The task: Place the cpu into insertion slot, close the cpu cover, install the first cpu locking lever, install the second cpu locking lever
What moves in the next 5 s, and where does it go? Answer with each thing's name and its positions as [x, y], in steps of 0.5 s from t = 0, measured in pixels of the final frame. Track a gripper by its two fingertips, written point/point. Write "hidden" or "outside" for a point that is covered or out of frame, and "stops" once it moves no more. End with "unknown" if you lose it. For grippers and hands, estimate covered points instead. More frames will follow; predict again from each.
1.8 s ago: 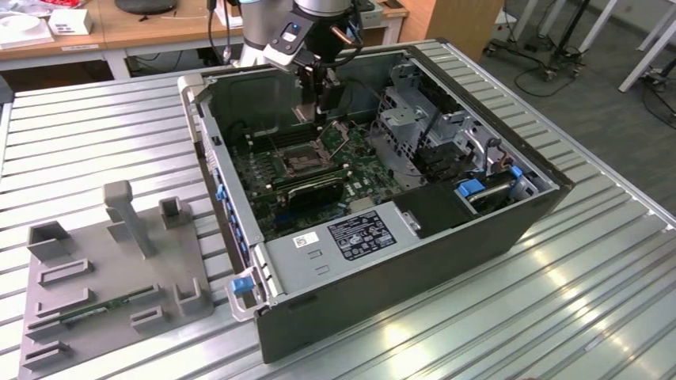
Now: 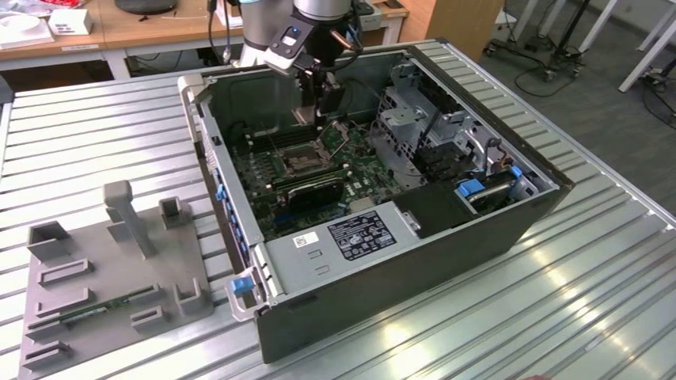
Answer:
square silver CPU: [306, 115] [306, 118] [306, 122] [305, 126] [305, 130] [305, 134] [305, 137] [305, 139] [305, 141] stops
gripper: [321, 127]/[310, 111] [321, 130]/[310, 114] [320, 134]/[310, 118] [320, 137]/[310, 122] [320, 141]/[310, 125] [319, 145]/[309, 129] [319, 149]/[309, 133] [319, 152]/[309, 137] [319, 154]/[309, 138] stops

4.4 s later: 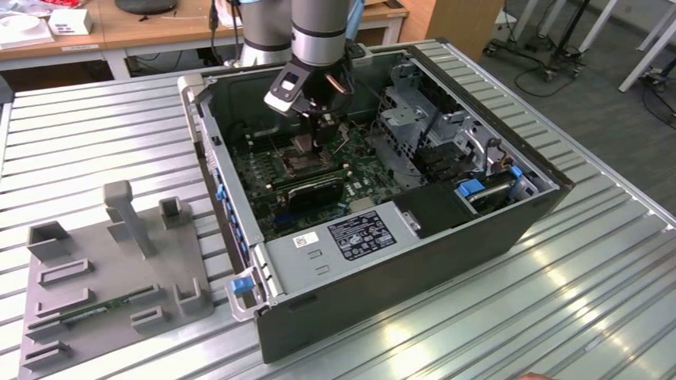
gripper: [319, 154]/[309, 138] [316, 156]/[307, 140] [315, 158]/[306, 143] [315, 159]/[306, 143] [314, 160]/[304, 144] [312, 163]/[303, 147] stops

